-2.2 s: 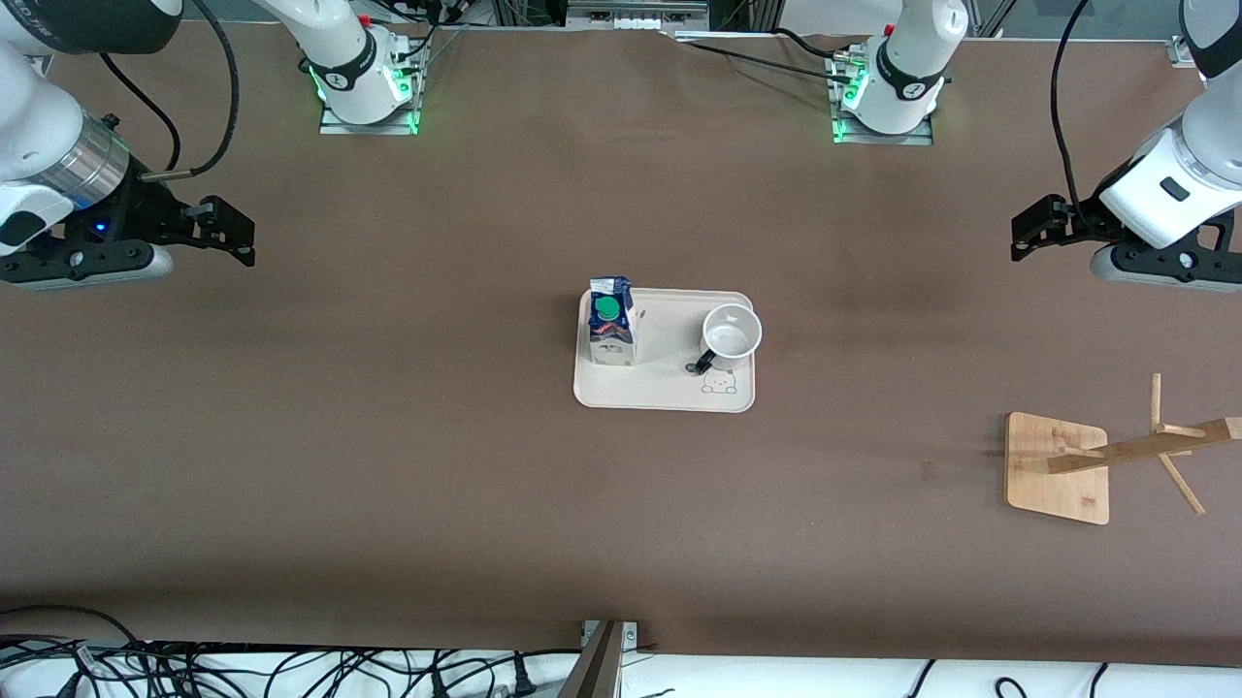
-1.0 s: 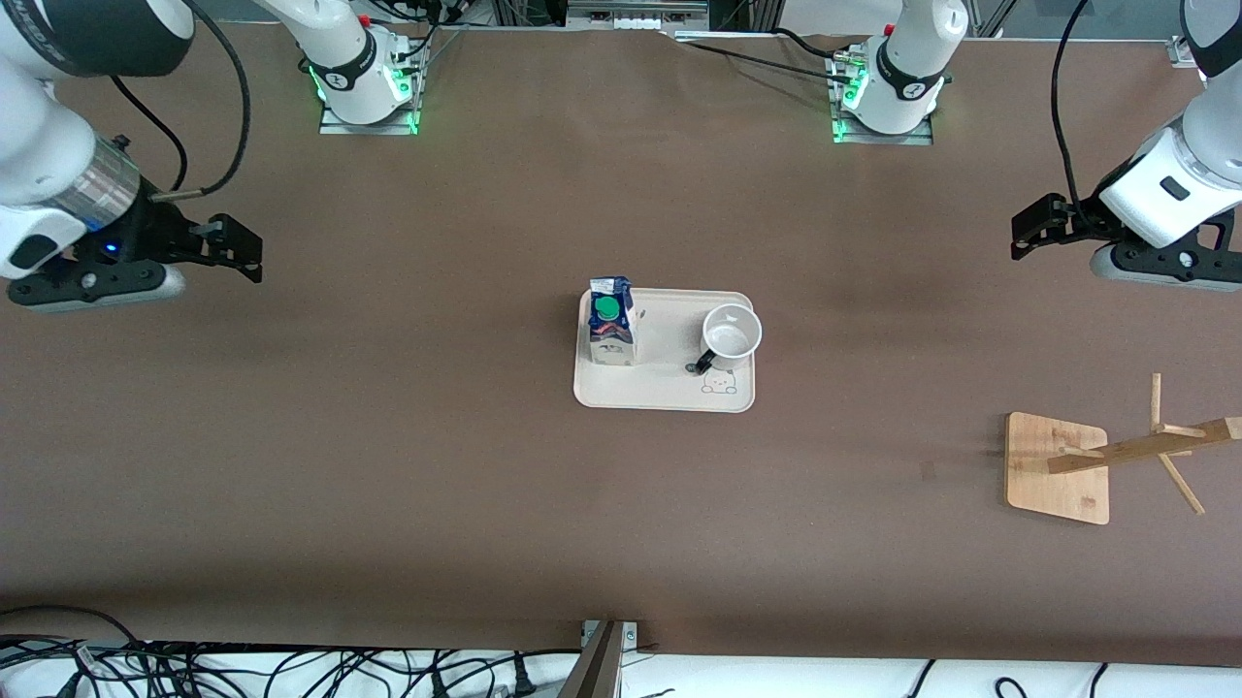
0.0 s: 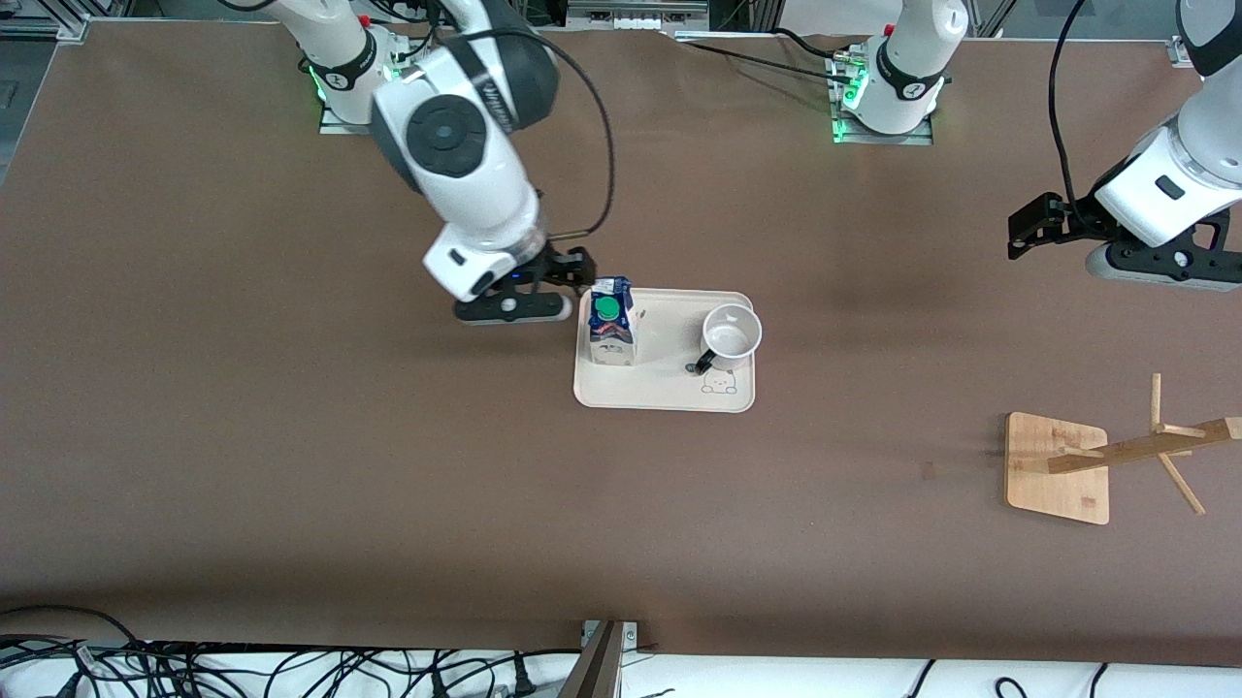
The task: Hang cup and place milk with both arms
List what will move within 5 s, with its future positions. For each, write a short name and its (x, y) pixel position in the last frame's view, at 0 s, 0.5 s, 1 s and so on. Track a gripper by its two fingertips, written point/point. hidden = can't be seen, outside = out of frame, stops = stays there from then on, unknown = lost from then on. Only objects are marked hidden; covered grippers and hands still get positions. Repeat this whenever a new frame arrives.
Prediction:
blue and white milk carton: (611, 322) (611, 322) (611, 322) (611, 322) (577, 326) (460, 349) (332, 375) stops
robot's left gripper: (1013, 253)/(1090, 261) (1013, 253)/(1090, 261) (1013, 253)/(1090, 261) (1013, 253)/(1090, 261) (1013, 253)/(1090, 261) (1012, 253)/(1089, 261) (895, 236)/(964, 258) (758, 258)/(809, 295) (697, 281)/(729, 322) (702, 288)/(728, 326) (716, 309)/(722, 317)
robot's right gripper: (513, 293)/(576, 290) (588, 287)/(647, 288) (577, 296)/(636, 296) (587, 299)/(632, 299) (584, 305)/(604, 305) (399, 347)/(420, 343) (305, 364)/(324, 360) (300, 373)/(337, 367) (259, 377)/(318, 367) (165, 346)/(239, 332) (132, 302)/(210, 287)

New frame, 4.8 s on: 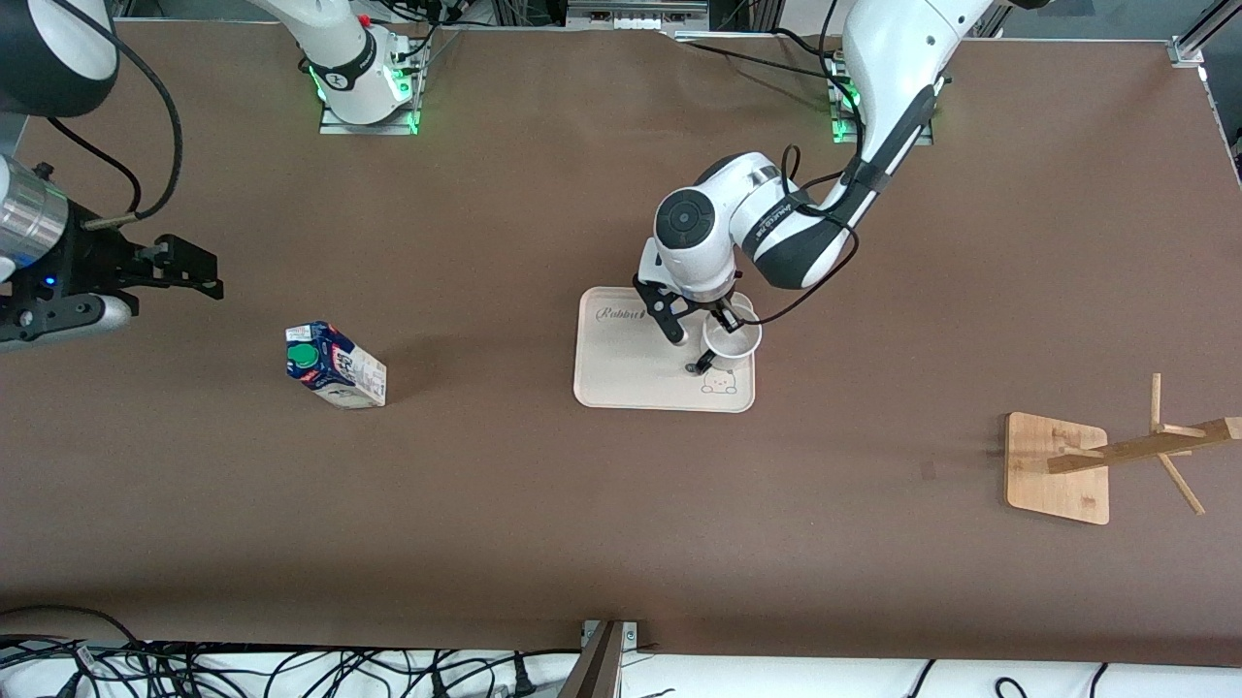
white smiley mug: (730, 335) (724, 339) (763, 327) (836, 306) hidden (1063, 361) (1087, 387) (1114, 395) (1134, 396) (1149, 396) (1164, 399)
robot's left gripper: (712, 303)/(725, 321) (713, 314)/(715, 316) (733, 304)/(736, 307) (862, 292)/(867, 293) (945, 311)/(950, 312) (1036, 335)/(1041, 335) (1065, 363)/(1070, 364) (1099, 366)/(1104, 367) (1118, 367)/(1123, 368) (1133, 367)/(1138, 368) (1146, 372)/(1151, 373)
robot's right gripper: (139, 306)/(216, 291) (141, 292)/(216, 278) (132, 276)/(207, 263) (138, 276)/(211, 262) (129, 273)/(204, 259) (112, 276)/(190, 263) (104, 295)/(185, 282) (106, 301)/(187, 288) stops

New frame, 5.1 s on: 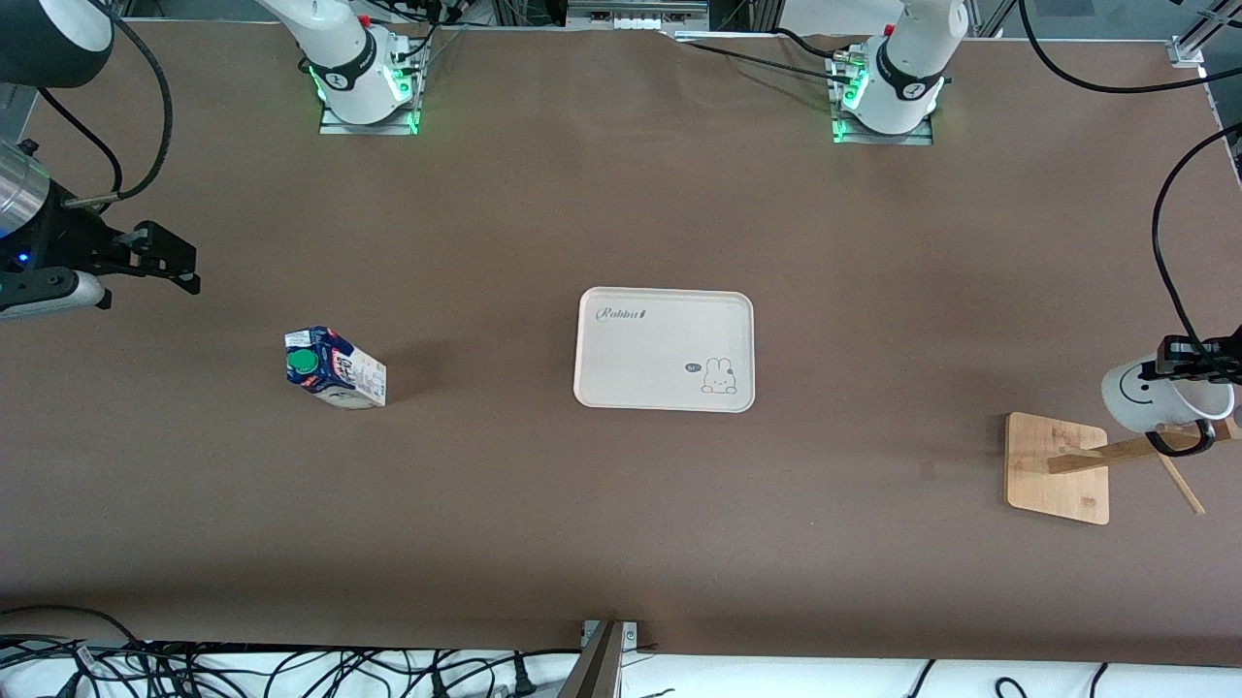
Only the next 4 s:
white smiley mug: (1166, 399) (1152, 462) (1144, 449) (1137, 432) stops
robot's left gripper: (1148, 372)/(1153, 373) (1129, 370)/(1169, 377) (1076, 363)/(1150, 379) (1052, 359)/(1129, 375) (1043, 345)/(1120, 363) (1015, 325)/(1095, 346) (1056, 305)/(1132, 314) (1044, 283)/(1125, 293) (1036, 276)/(1115, 285)
robot's right gripper: (113, 301)/(193, 288) (100, 300)/(181, 289) (98, 301)/(179, 290) (92, 305)/(174, 294) (79, 305)/(161, 295) (77, 305)/(159, 296) (75, 307)/(157, 299) (83, 317)/(165, 308) (85, 310)/(166, 306)

